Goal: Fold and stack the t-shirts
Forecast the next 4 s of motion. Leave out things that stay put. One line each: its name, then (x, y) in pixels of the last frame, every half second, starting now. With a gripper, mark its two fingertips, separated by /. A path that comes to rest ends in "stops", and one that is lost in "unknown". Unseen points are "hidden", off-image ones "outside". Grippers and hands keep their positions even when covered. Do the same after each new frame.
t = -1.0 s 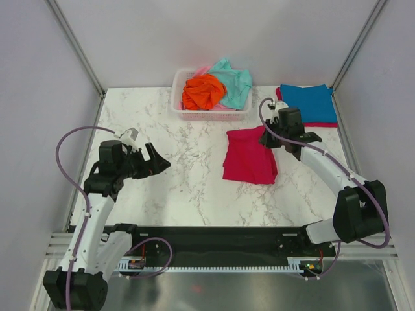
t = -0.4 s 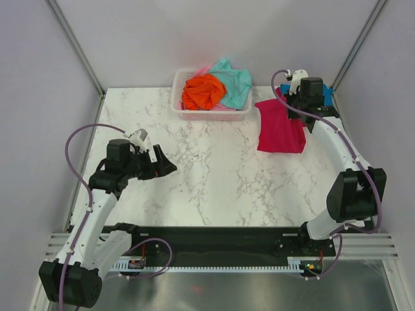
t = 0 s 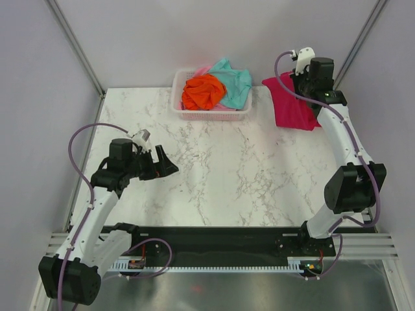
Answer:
folded crimson t-shirt: (294, 102) (296, 95) (301, 95) (302, 93) (302, 95) (305, 97) stops
robot's right gripper: (298, 86)/(298, 86) (303, 77)/(303, 77) (311, 78)/(311, 78) (314, 74)/(314, 74) (317, 78)/(317, 78) (314, 88)/(330, 84) (338, 61)/(361, 64) (283, 92)/(304, 100) (249, 161)/(267, 166)

